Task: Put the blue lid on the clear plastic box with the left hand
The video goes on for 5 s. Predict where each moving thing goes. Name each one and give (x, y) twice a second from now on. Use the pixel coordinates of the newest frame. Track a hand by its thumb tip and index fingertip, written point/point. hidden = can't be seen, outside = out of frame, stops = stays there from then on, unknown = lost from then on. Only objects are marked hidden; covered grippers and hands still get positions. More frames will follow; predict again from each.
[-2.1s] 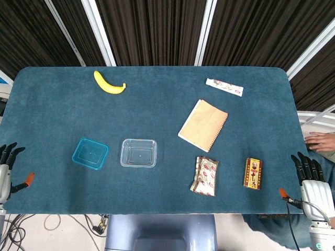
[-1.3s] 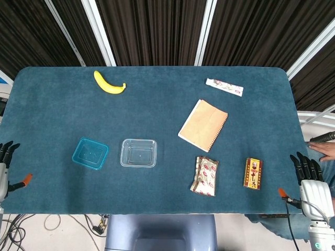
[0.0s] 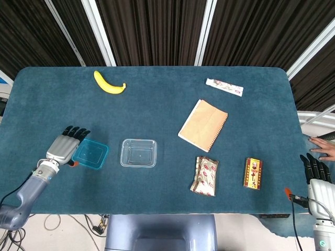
blue plastic lid: (91, 153) (91, 153) (91, 153) (91, 153) (91, 153) (90, 153) (90, 146) (97, 132) (121, 138) (133, 145) (136, 149)
left robot hand: (78, 163)/(90, 131) (81, 166)/(94, 135) (84, 167)/(97, 138) (87, 169)/(102, 140) (87, 169)/(101, 141) (87, 168)/(100, 141) (88, 162)/(99, 133) (98, 150)/(104, 116) (124, 155)/(128, 122) (135, 162)/(141, 129) (136, 165)/(142, 133)
human hand: (319, 158)/(310, 150) (319, 155)/(312, 146) (320, 152)/(313, 143) stops

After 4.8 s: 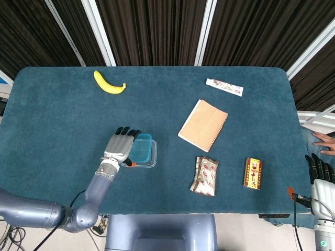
blue plastic lid: (135, 147) (137, 151) stops
left robot hand: (136, 164)/(141, 132) (138, 166)/(144, 134) stops
human hand: (320, 152)/(313, 143) (320, 152)/(313, 143) (320, 152)/(313, 143) (320, 152)/(313, 143) (320, 152)/(313, 143) (320, 152)/(313, 143) (320, 152)/(313, 144) (319, 153)/(311, 145) (318, 156)/(309, 149) stops

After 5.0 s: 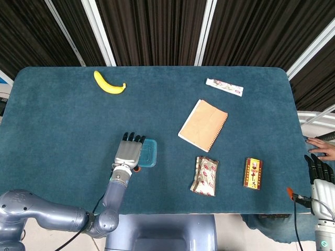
left robot hand: (140, 168)/(146, 136) (140, 168)/(144, 136) (140, 168)/(144, 136) (140, 167)/(144, 134) (140, 168)/(144, 135) (140, 168)/(145, 135) (139, 167)/(145, 134) (138, 168)/(145, 135) (138, 168)/(146, 135) (139, 164)/(148, 133) (141, 147)/(144, 140)
human hand: (318, 157)/(308, 151) (318, 157)/(308, 151) (319, 159)/(308, 152) (322, 164)/(311, 155) stops

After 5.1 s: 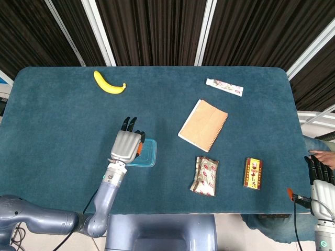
left robot hand: (141, 143)/(143, 141) (139, 142)/(141, 141) (135, 144)/(136, 143) (136, 147)/(138, 146) (137, 150)/(138, 148) (137, 151)/(139, 149) (138, 151)/(140, 149) (137, 151)/(138, 150) (139, 151)/(140, 150) (139, 151)/(141, 147) (142, 152)/(147, 140)

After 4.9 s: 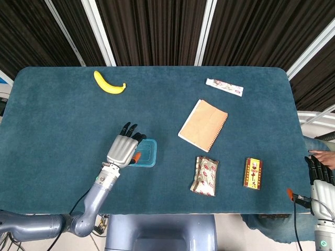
left robot hand: (140, 152)/(146, 138) (149, 150)/(151, 148) (150, 152)/(152, 151) (151, 159)/(153, 158) (150, 163)/(152, 161) (149, 164)/(151, 162) (149, 164)/(152, 162) (148, 149)/(150, 147) (150, 143)/(152, 141) stops

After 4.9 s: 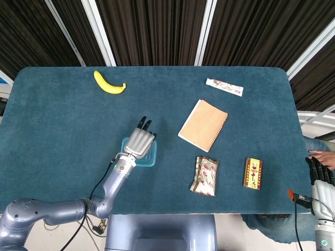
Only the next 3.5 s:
left robot hand: (151, 144)/(153, 142) (151, 144)/(153, 142) (151, 144)/(154, 142) (152, 145)/(154, 142) (152, 145)/(155, 143) (145, 139)/(149, 129) (106, 134)/(110, 116) (63, 154)/(63, 132)

